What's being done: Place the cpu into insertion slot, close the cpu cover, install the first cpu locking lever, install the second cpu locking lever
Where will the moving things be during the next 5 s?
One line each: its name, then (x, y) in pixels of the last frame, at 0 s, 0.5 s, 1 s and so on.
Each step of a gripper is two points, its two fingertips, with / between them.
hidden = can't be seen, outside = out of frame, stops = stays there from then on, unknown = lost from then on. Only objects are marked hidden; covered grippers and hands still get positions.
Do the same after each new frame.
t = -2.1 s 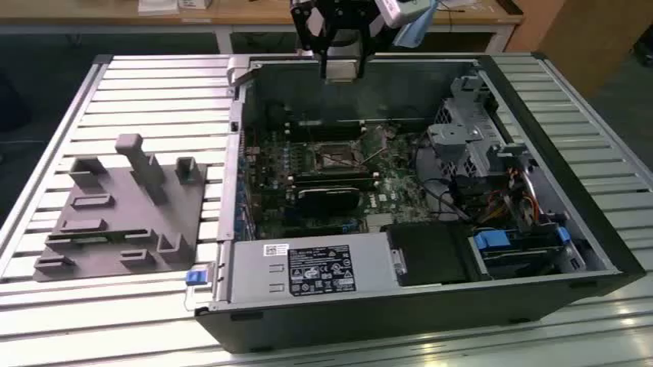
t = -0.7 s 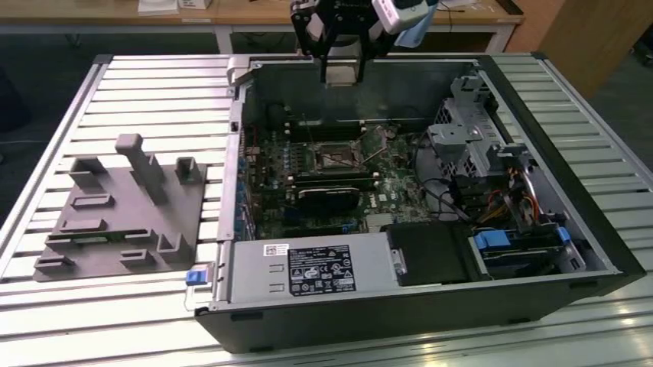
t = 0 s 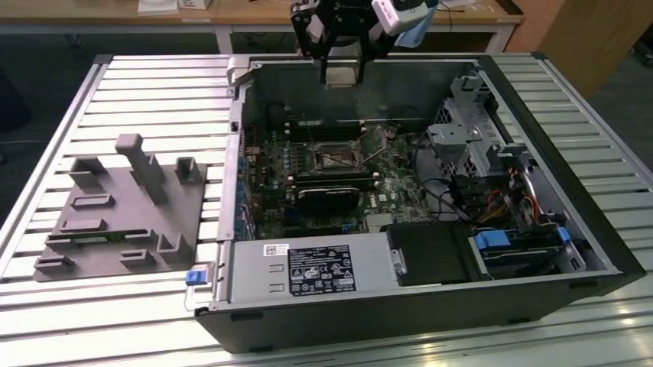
square silver CPU: (340, 76) (340, 77) (340, 78) (340, 79) (340, 80) (340, 82) (340, 85) (340, 85) (340, 85) stops
gripper: (354, 91)/(325, 91) (354, 92)/(325, 92) (354, 93)/(325, 93) (354, 93)/(325, 93) (354, 94)/(325, 94) (354, 98)/(325, 98) (354, 98)/(325, 98) (354, 99)/(325, 99) (354, 100)/(325, 99) (355, 101)/(325, 99) (355, 105)/(326, 101)

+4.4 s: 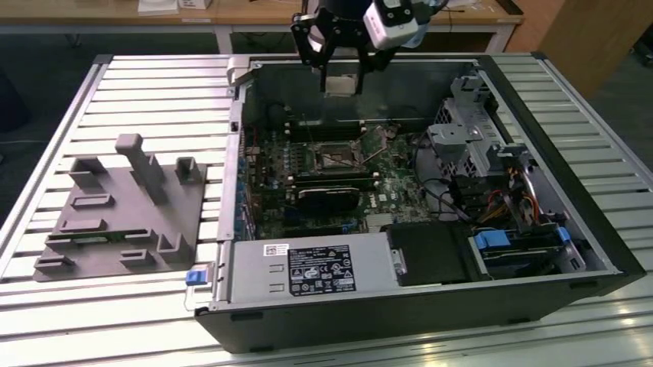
square silver CPU: (341, 86) (341, 89) (341, 93) (341, 96) (341, 100) (341, 102) (341, 103) stops
gripper: (354, 101)/(325, 99) (355, 104)/(326, 100) (355, 109)/(327, 103) (355, 112)/(328, 105) (355, 116)/(329, 107) (355, 118)/(330, 108) (355, 119)/(331, 108) stops

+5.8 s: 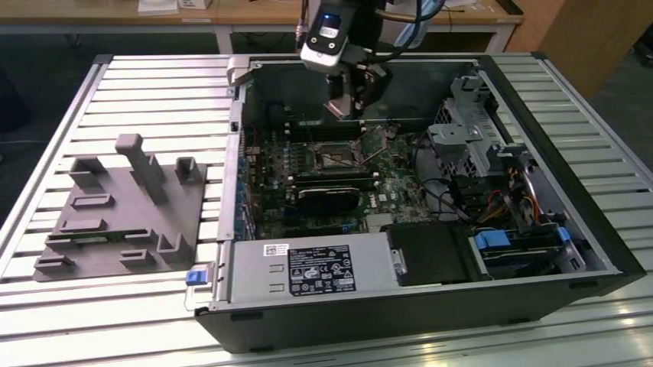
square silver CPU: (343, 107) (343, 109) (343, 111) (343, 112) (343, 114) (343, 116) (343, 119) (344, 121) (344, 124) (343, 128) (343, 131)
gripper: (354, 126)/(337, 109) (354, 127)/(338, 110) (353, 130)/(339, 111) (352, 132)/(341, 113) (351, 133)/(342, 114) (350, 135)/(344, 116) (349, 137)/(344, 117) (349, 140)/(343, 120) (348, 144)/(343, 124) (347, 147)/(342, 128) (347, 151)/(342, 131)

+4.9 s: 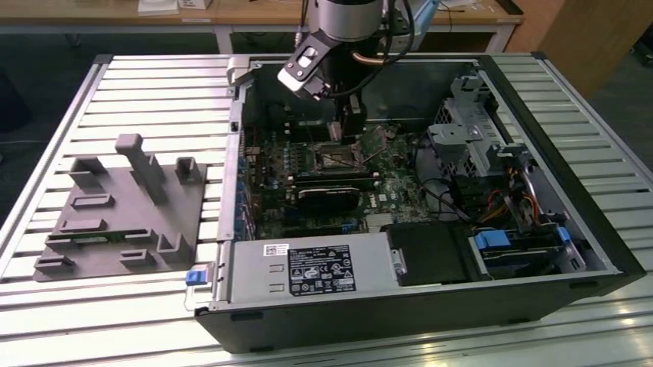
square silver CPU: (343, 131) (342, 133) (342, 136) (342, 141) (342, 145) (342, 146) (342, 147) (340, 148) (339, 150) stops
gripper: (347, 150)/(342, 130) (346, 153)/(341, 133) (346, 156)/(341, 137) (345, 159)/(340, 140) (344, 163)/(340, 144) (344, 164)/(339, 145) (343, 164)/(339, 146) (342, 165)/(338, 147) (340, 167)/(336, 149) stops

